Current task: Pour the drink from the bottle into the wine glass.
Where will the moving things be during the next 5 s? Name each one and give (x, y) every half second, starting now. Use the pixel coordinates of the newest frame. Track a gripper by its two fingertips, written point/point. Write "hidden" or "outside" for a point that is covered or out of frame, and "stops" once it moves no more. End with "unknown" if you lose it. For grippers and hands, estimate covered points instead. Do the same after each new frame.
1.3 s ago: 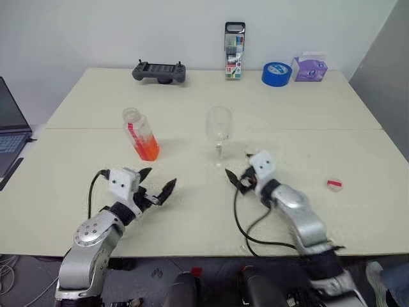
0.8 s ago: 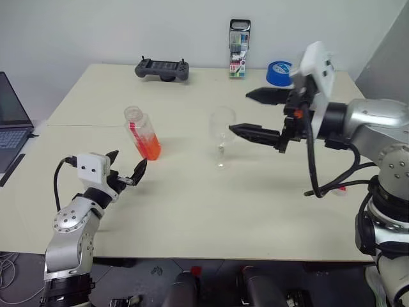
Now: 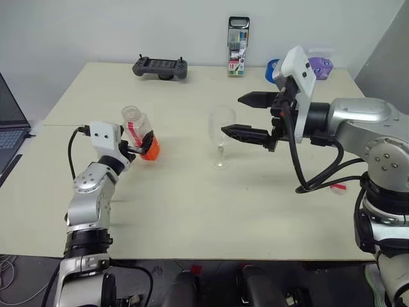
clear bottle with orange drink: (141, 134) (141, 134) (157, 115) (178, 91) (181, 90) (188, 90) (190, 82) (193, 83) (192, 80) (191, 78) (189, 77)
left gripper: (123, 126)/(153, 130) (127, 121)/(156, 124) (146, 104)/(171, 109) (177, 79)/(195, 93) (189, 76)/(196, 95) (203, 80)/(200, 97) (206, 73)/(202, 91) (209, 75)/(203, 92) (209, 72)/(203, 89) (209, 70)/(203, 87) (206, 67)/(201, 85)
right gripper: (220, 129)/(237, 100) (219, 130)/(236, 101) (237, 141)/(260, 118) (241, 150)/(270, 133) (241, 148)/(269, 132) (240, 145)/(268, 129) (238, 146)/(265, 132) (238, 146)/(266, 132) (238, 146)/(265, 132) (236, 145)/(263, 130) (232, 143)/(259, 126)

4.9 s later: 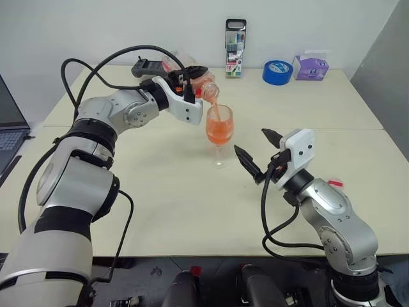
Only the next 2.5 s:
clear bottle with orange drink: (190, 77) (185, 79) (137, 107) (124, 124) (128, 128) (131, 131)
left gripper: (208, 68)/(202, 85) (195, 64)/(198, 86) (128, 94)/(148, 99) (109, 115)/(134, 118) (114, 127)/(139, 132) (118, 138)/(145, 146)
right gripper: (234, 145)/(261, 129) (223, 139)/(249, 117) (193, 134)/(217, 106) (189, 148)/(209, 119) (204, 146)/(223, 119) (218, 144)/(237, 119)

